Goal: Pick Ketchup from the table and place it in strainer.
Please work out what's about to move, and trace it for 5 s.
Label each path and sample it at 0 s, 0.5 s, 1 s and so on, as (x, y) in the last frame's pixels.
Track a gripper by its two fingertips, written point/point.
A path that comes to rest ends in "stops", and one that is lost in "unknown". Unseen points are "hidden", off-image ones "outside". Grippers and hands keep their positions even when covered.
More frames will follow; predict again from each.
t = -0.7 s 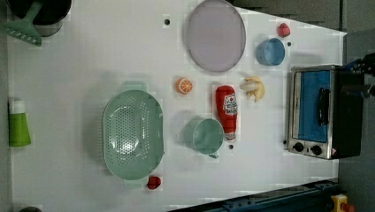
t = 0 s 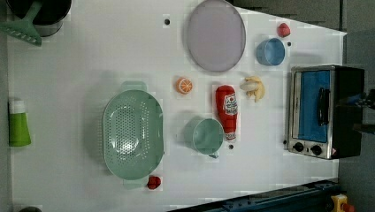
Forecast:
red ketchup bottle: (227, 111) (227, 111) (227, 111) (227, 111) (227, 110) (238, 107) (261, 103) (283, 91) (210, 123) (153, 145) (136, 140)
black robot gripper: (353, 127)/(367, 129) (287, 117)/(301, 117) (248, 109)/(262, 110) (231, 108)/(246, 109) (221, 110)/(236, 110) (230, 107)/(244, 107) (250, 103)/(265, 105) (272, 92)/(286, 95) (197, 123)/(213, 124) (140, 142)/(156, 143) (125, 135)/(142, 136)

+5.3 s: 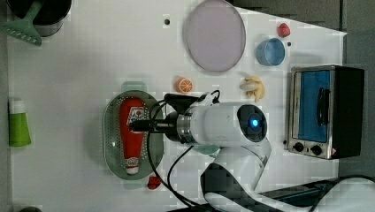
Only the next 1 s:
black robot gripper: (129, 125)/(146, 127) (182, 100)/(200, 105) (307, 102)/(323, 106)

